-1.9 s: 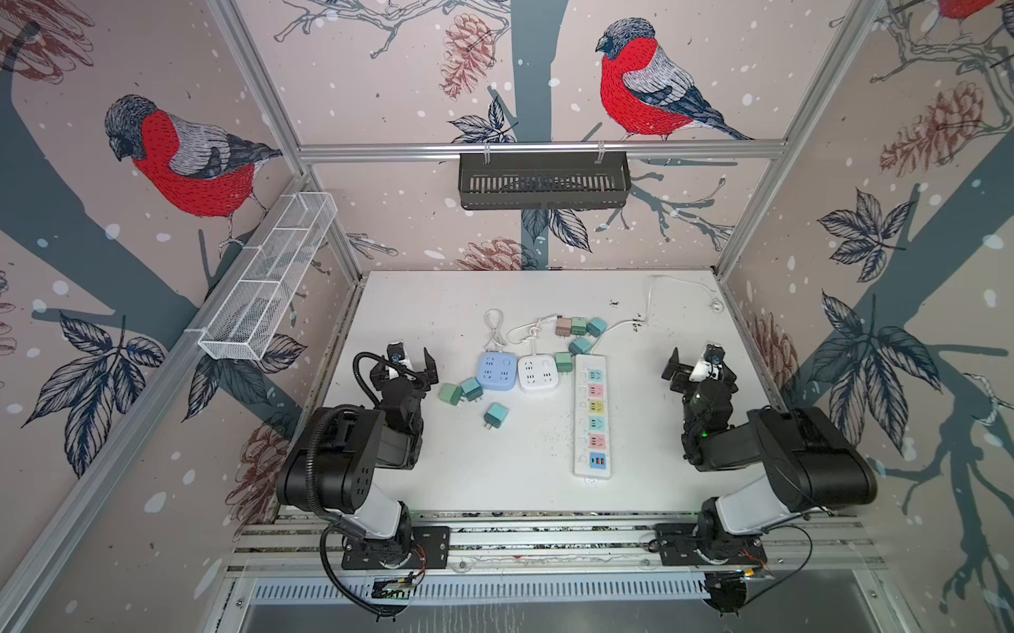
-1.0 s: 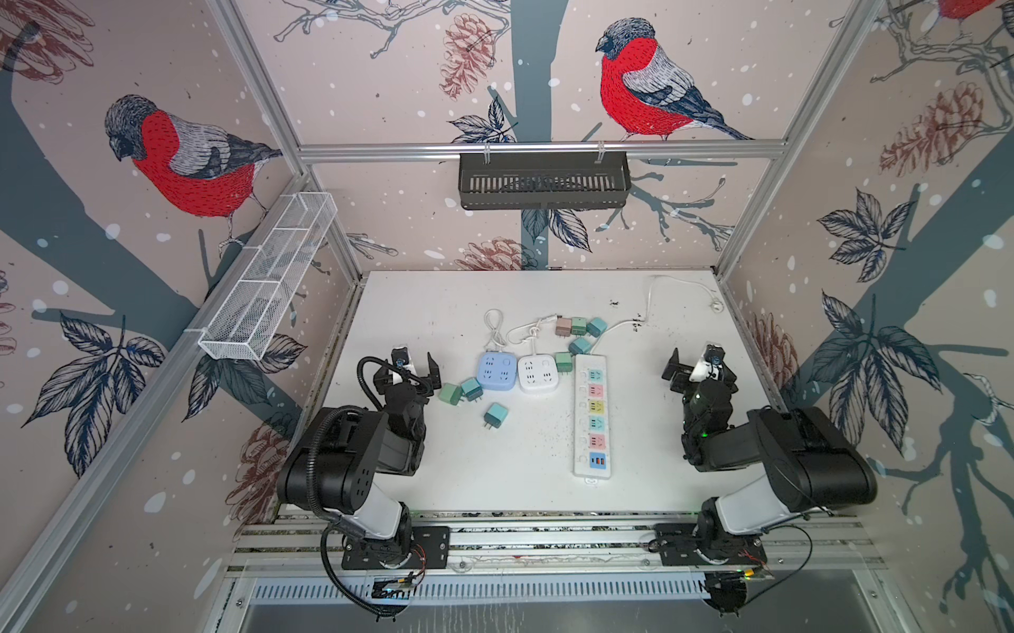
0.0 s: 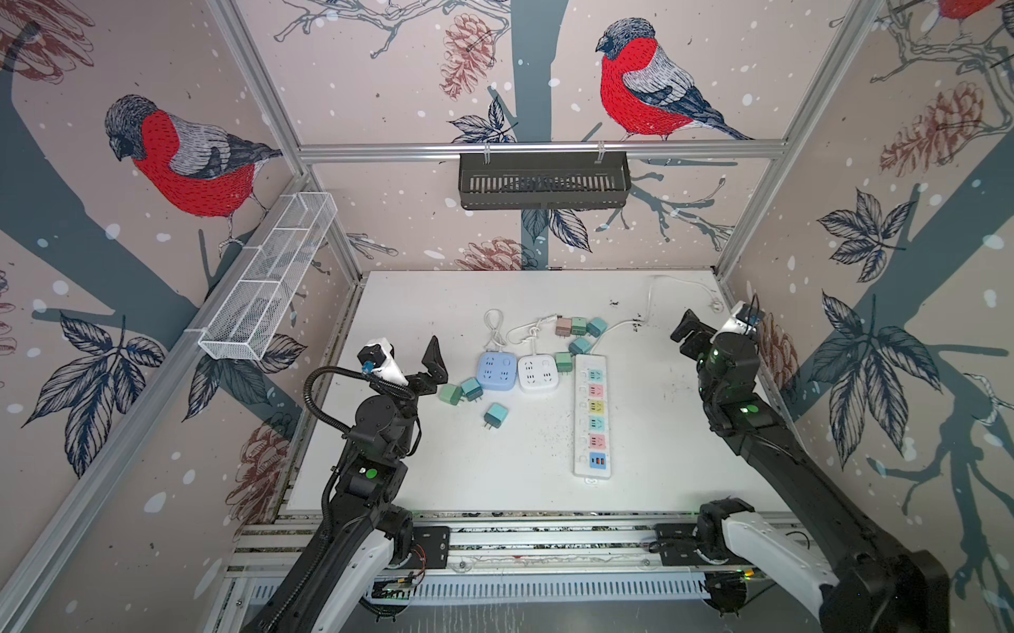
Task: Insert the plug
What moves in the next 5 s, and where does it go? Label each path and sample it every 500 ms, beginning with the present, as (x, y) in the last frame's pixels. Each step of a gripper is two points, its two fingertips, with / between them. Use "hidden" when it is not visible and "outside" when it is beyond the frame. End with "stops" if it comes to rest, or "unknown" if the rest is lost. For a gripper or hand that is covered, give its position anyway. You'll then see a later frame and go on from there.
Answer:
robot's left gripper: (393, 345)/(435, 338) (389, 373)/(427, 366) (455, 378)/(476, 376) (536, 383)/(557, 386) (572, 385)/(593, 387) (580, 379)/(604, 381) (598, 374)/(622, 380) (619, 377)/(640, 388) (626, 372)/(646, 389) (535, 338)/(566, 353) (438, 364)/(478, 368)
robot's right gripper: (689, 312)/(729, 333) (654, 335)/(684, 347) (643, 357)/(664, 364) (675, 367)/(688, 375) (643, 346)/(655, 351) (633, 375)/(640, 379) (621, 421)/(628, 423) (599, 447)/(610, 449) (576, 445)/(586, 445) (544, 431)/(556, 431) (571, 360)/(590, 363)

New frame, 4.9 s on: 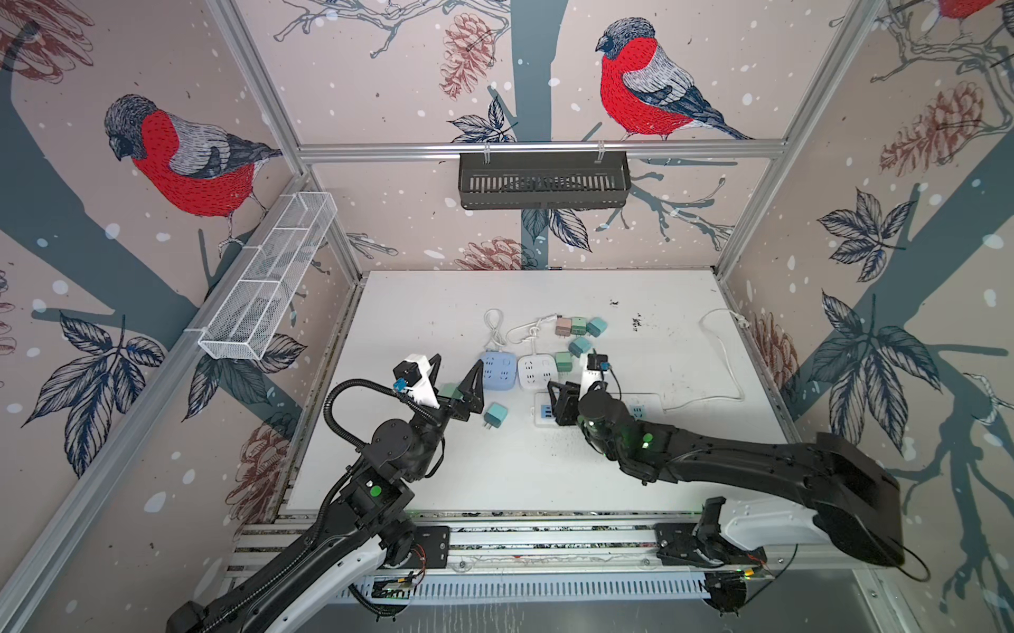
robot's left gripper: (442, 357)/(482, 363) (437, 369)/(478, 371) (420, 371)/(459, 365) (423, 370)/(461, 365) (422, 368)/(460, 364) (420, 368)/(458, 364) (420, 367)/(458, 364) (419, 368)/(457, 365) (415, 373)/(453, 367) (416, 383)/(454, 377) (413, 382)/(451, 376)
robot's right gripper: (550, 382)/(567, 383) (690, 323)/(714, 341) (688, 328)/(714, 346) (691, 325)/(716, 346) (708, 319)/(736, 342) (682, 322)/(703, 337) (658, 318)/(660, 319) (631, 318)/(648, 325) (607, 310)/(630, 317) (589, 311)/(614, 318) (587, 320)/(611, 327)

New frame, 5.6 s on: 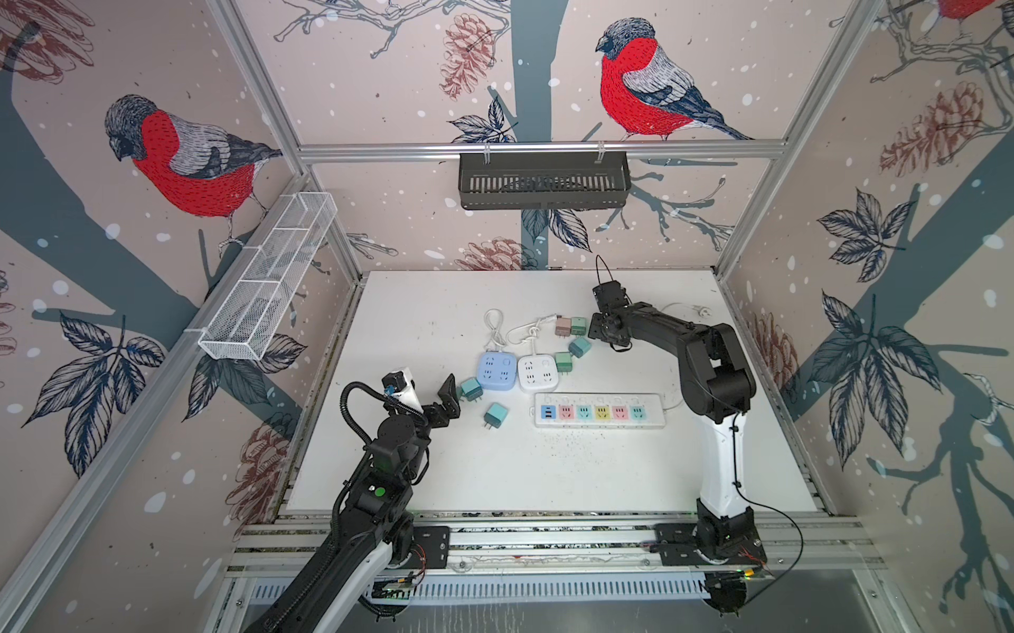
teal plug adapter: hidden hidden hidden hidden (616, 343) (621, 356) (623, 374) (617, 384) (607, 393) (597, 400) hidden
robot's left gripper: (413, 382)/(451, 376) (400, 357)/(435, 340) (408, 347)/(438, 324) (417, 349)/(446, 327) (451, 349)/(482, 349) (464, 341)/(495, 350) (473, 345)/(497, 359) (509, 358)/(529, 376) (560, 360)/(579, 379) (572, 371)/(592, 391) (589, 386)/(607, 406)
robot's right gripper: (594, 331)/(615, 336) (597, 327)/(613, 331) (595, 328)/(609, 331) (602, 329)/(617, 332) (603, 340)/(618, 338) (612, 350)/(627, 341) (614, 375)/(629, 361) (602, 387)/(615, 373) (586, 404)/(597, 389) stops

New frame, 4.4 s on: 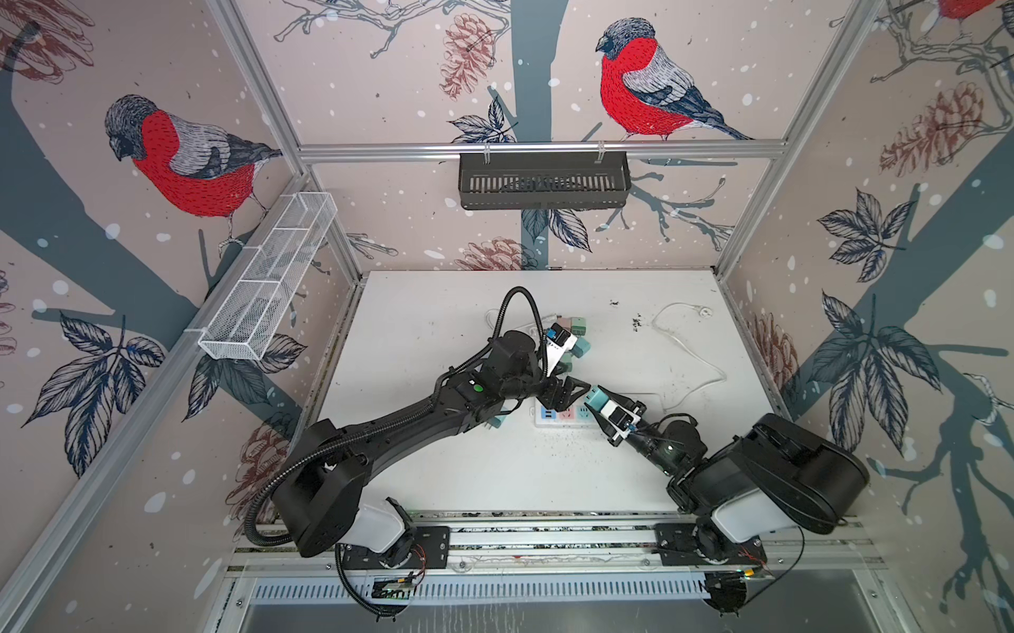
teal plug adapter: (597, 400) hidden hidden hidden hidden (550, 394) (543, 409) (545, 416) hidden hidden hidden
robot's left gripper: (569, 369)/(590, 388) (588, 385)/(606, 405) (597, 388)/(611, 403) (603, 393)/(611, 401) (595, 382)/(602, 391) (549, 387)/(557, 399) (541, 405)/(547, 419) (549, 407)/(554, 420) (580, 397)/(583, 411) (618, 399)/(619, 413) (643, 388)/(644, 400)
robot's right gripper: (586, 404)/(597, 389) (587, 402)/(599, 387) (588, 401)/(600, 386) (589, 400)/(601, 385) (583, 405)/(613, 373) (632, 363)/(673, 352) (691, 359)/(726, 369) (697, 375)/(729, 397) (695, 368)/(727, 387) (693, 376)/(722, 399) (701, 376)/(727, 402)

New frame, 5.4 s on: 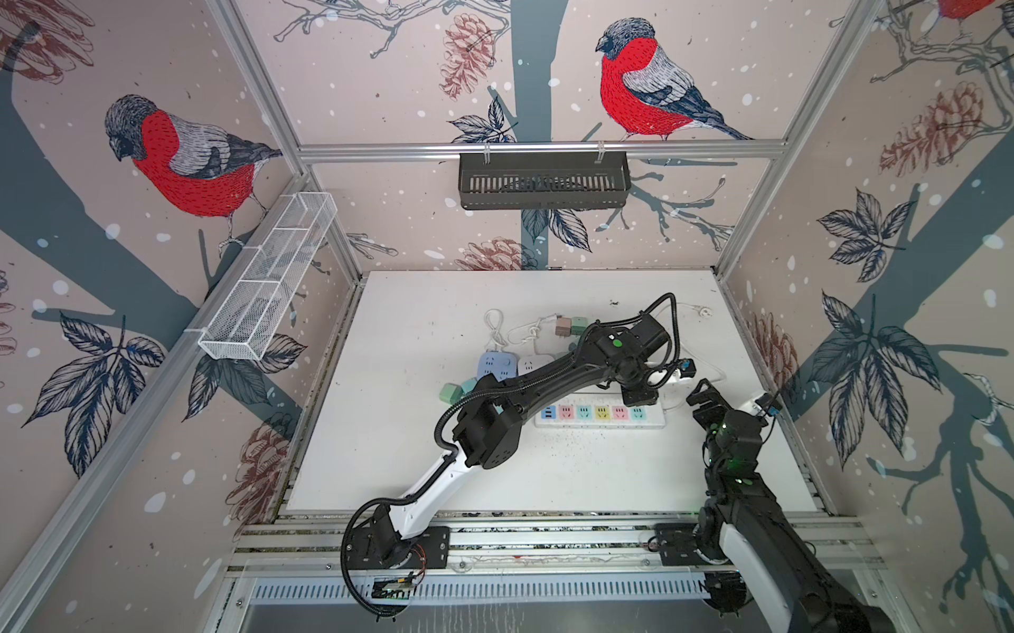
robot's left gripper: (651, 392)/(654, 404) (646, 399)/(649, 410) (642, 400)/(645, 411) (642, 400)/(644, 411) (641, 402)/(644, 413) (637, 388)/(647, 425) (626, 359)/(643, 400) (522, 327)/(562, 354) (430, 365)/(474, 359) (367, 405)/(405, 379) (376, 397)/(411, 372)
robot's right gripper: (704, 381)/(730, 410) (705, 380)/(731, 409) (703, 380)/(729, 409) (703, 381)/(728, 409) (701, 380)/(727, 408) (702, 380)/(727, 407) (701, 379)/(727, 406) (701, 379)/(726, 407) (710, 381)/(733, 413) (696, 376)/(722, 405) (684, 347)/(710, 372)

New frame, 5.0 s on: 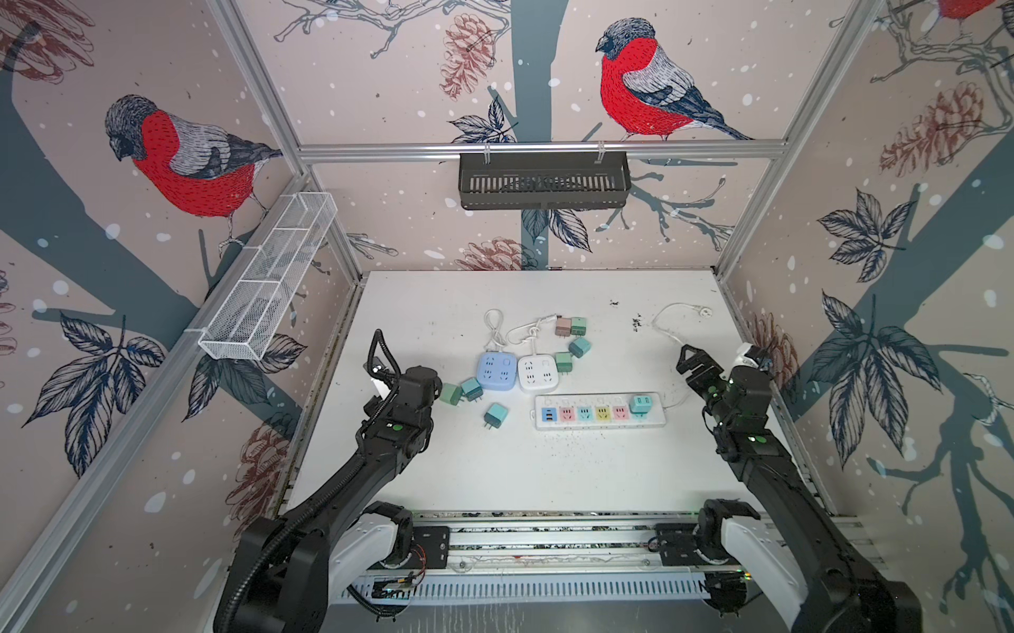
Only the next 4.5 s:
teal plug adapter: (580, 345) hidden hidden hidden hidden hidden hidden hidden hidden (615, 356)
robot's left gripper: (376, 397)/(411, 372) (379, 403)/(414, 378) (381, 402)/(416, 378) (384, 399)/(420, 377) (385, 398)/(421, 376) (387, 398)/(423, 376) (387, 398)/(423, 377) (389, 397)/(425, 377) (390, 397)/(426, 378) (396, 394)/(433, 379)
robot's right gripper: (684, 347)/(710, 372) (602, 341)/(637, 348) (566, 339)/(602, 341) (564, 346)/(599, 347) (571, 344)/(603, 347) (579, 349)/(605, 352) (584, 347)/(603, 349) (584, 350)/(599, 351) (592, 350)/(608, 351) (600, 353)/(617, 350)

